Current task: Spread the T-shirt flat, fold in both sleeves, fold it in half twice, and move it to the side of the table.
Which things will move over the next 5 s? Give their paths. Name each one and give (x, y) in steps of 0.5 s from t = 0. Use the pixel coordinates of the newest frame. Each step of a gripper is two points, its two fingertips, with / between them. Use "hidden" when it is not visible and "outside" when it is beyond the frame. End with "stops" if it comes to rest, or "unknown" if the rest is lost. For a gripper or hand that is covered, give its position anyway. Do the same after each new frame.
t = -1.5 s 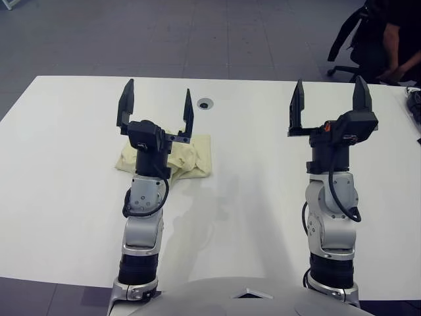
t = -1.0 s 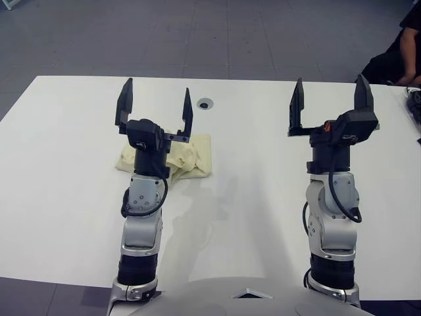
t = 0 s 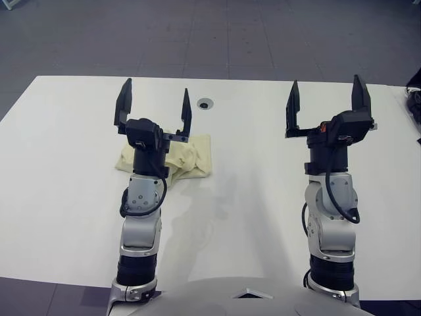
pale yellow T-shirt: (167, 159) (167, 159) (167, 159) (176, 164) (198, 178) (215, 196) (231, 215) (241, 226) stops
left gripper: (130, 78)/(186, 88) (126, 81)/(171, 100) (123, 85)/(155, 111) (132, 99)/(154, 130) (162, 128)/(174, 161) (173, 127)/(187, 162) (178, 118)/(200, 156) (195, 141)/(209, 181) (221, 197)/(213, 239) (222, 195)/(215, 235) (225, 192)/(219, 232)
right gripper: (296, 80)/(356, 74) (292, 80)/(351, 74) (287, 80)/(345, 74) (285, 81)/(342, 75) (287, 81)/(343, 77) (288, 79)/(345, 74) (290, 76)/(349, 71) (290, 74)/(350, 68) (287, 73)/(348, 66) stops

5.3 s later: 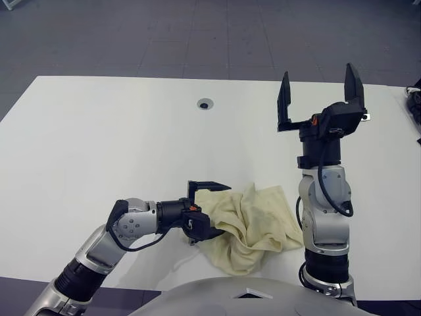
left gripper: (232, 188)/(225, 231) (230, 197)/(224, 231) (226, 209)/(222, 231) (224, 217)/(222, 222) (224, 217)/(222, 222) (225, 218)/(223, 223) (226, 219)/(224, 224) (228, 221)/(225, 225) (221, 212)/(218, 216) (210, 218)/(208, 223) (195, 259)/(193, 263)
right gripper: (286, 71)/(349, 63) (286, 73)/(348, 64) (286, 76)/(347, 66) (280, 74)/(337, 64) (280, 72)/(336, 63) (279, 133)/(316, 119) (278, 195)/(296, 175) (278, 256)/(276, 232) (283, 250)/(281, 235) (286, 254)/(285, 249) (279, 273)/(277, 269)

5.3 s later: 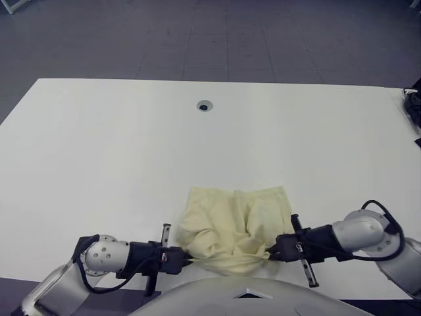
pale yellow T-shirt: (236, 230) (235, 197) (237, 119) (235, 100) (230, 177) (237, 199) (239, 207) (239, 207) (240, 207) (245, 209) (247, 211)
left gripper: (194, 257)/(193, 261) (216, 212)/(215, 215) (205, 125)/(205, 128) (187, 88)/(189, 91) (178, 221)/(177, 226) (178, 239)/(175, 252) (184, 222)/(186, 246) (195, 182)/(203, 219) (196, 186)/(203, 222) (195, 185)/(203, 221) (192, 182)/(200, 218)
right gripper: (269, 257)/(266, 251) (254, 218)/(253, 213) (262, 123)/(263, 119) (279, 78)/(280, 73) (282, 241)/(281, 235) (292, 263)/(289, 253) (296, 249)/(296, 229) (297, 211)/(303, 176) (291, 209)/(297, 173) (324, 222)/(327, 185) (330, 217)/(339, 180)

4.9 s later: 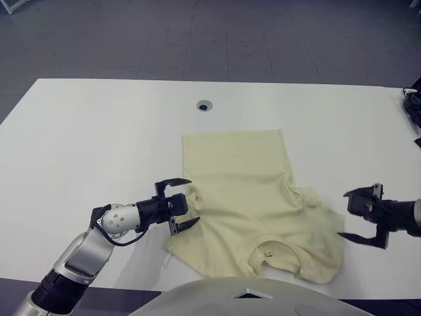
pale yellow T-shirt: (247, 211) (247, 211) (245, 206) (241, 197) (239, 191) stops
left gripper: (192, 182)/(200, 217) (187, 184)/(192, 221) (175, 180)/(178, 217) (168, 170)/(170, 205) (162, 163)/(165, 198) (151, 161)/(156, 196) (138, 161)/(145, 197) (148, 187)/(145, 221) (157, 198)/(153, 215) (155, 206)/(153, 210) (150, 192)/(148, 196)
right gripper: (337, 233)/(343, 196) (291, 173)/(307, 139) (253, 151)/(270, 122) (249, 140)/(269, 115) (245, 135)/(267, 111) (265, 109)/(300, 87) (289, 78)/(340, 59) (285, 98)/(332, 82) (282, 98)/(329, 82) (280, 98)/(327, 81) (275, 97)/(322, 78)

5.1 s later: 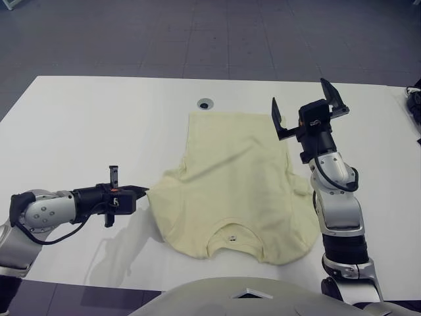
left gripper: (149, 189)/(147, 193) (168, 190)/(164, 195) (197, 190)/(194, 194) (210, 196)/(207, 202) (216, 174)/(215, 192) (160, 82)/(197, 99) (158, 85)/(198, 99) (159, 86)/(200, 99) (161, 86)/(202, 99) (167, 84)/(207, 99) (173, 83)/(213, 99)
right gripper: (274, 97)/(321, 78) (270, 98)/(318, 79) (264, 103)/(309, 83) (262, 106)/(305, 86) (265, 105)/(309, 86) (303, 144)/(337, 113) (326, 212)/(334, 177) (328, 222)/(329, 196) (326, 217)/(324, 204) (321, 215)/(318, 206) (315, 213)/(313, 207)

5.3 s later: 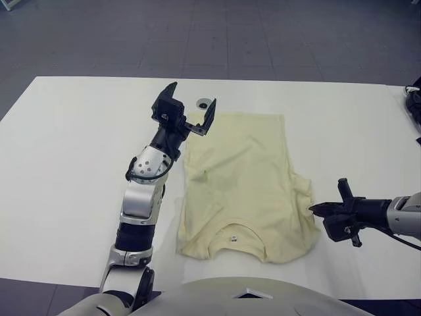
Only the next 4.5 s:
pale yellow T-shirt: (241, 189) (239, 188) (237, 188) (236, 187) (235, 187) (235, 187) (237, 183) (241, 179) stops
left gripper: (177, 82)/(216, 99) (181, 82)/(220, 99) (185, 82)/(224, 99) (188, 84)/(225, 103) (190, 85)/(227, 107) (197, 124)/(220, 151) (199, 157)/(212, 189) (200, 160)/(212, 192) (204, 177)/(211, 214) (206, 207)/(207, 255)
right gripper: (312, 212)/(309, 208) (289, 205)/(286, 202) (266, 199)/(264, 196) (270, 188)/(269, 176) (274, 177)/(275, 157) (280, 195)/(280, 164) (288, 204)/(288, 168) (293, 201)/(296, 165) (293, 221)/(297, 183) (289, 256)/(295, 214)

